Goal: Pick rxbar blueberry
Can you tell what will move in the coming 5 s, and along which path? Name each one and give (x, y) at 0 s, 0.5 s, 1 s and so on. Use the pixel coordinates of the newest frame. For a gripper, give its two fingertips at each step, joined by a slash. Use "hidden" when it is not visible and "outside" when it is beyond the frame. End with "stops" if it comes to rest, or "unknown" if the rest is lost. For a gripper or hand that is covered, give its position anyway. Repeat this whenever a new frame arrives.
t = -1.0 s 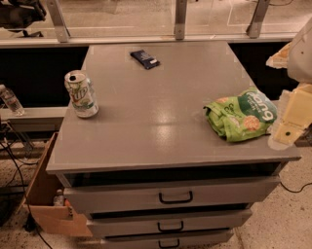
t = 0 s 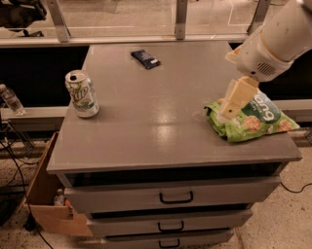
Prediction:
robot gripper: (222, 120)/(226, 58) (200, 108)/(210, 53) (179, 96)/(195, 48) (170, 94)/(188, 48) (156, 86)/(179, 48) (144, 77)/(171, 47) (135, 70)/(161, 48) (132, 67)/(157, 49) (132, 65)/(156, 51) (135, 61)/(148, 54) (136, 61)/(142, 56)

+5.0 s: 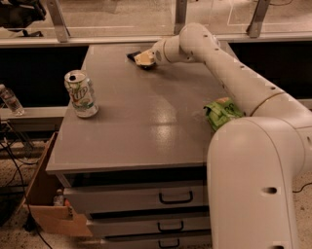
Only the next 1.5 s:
dark blue rxbar blueberry bar: (142, 60) (144, 57) (148, 52) (152, 43)
robot gripper: (136, 61)/(142, 56) (140, 56)/(144, 54) (145, 45)/(148, 44) (148, 35)/(151, 34)

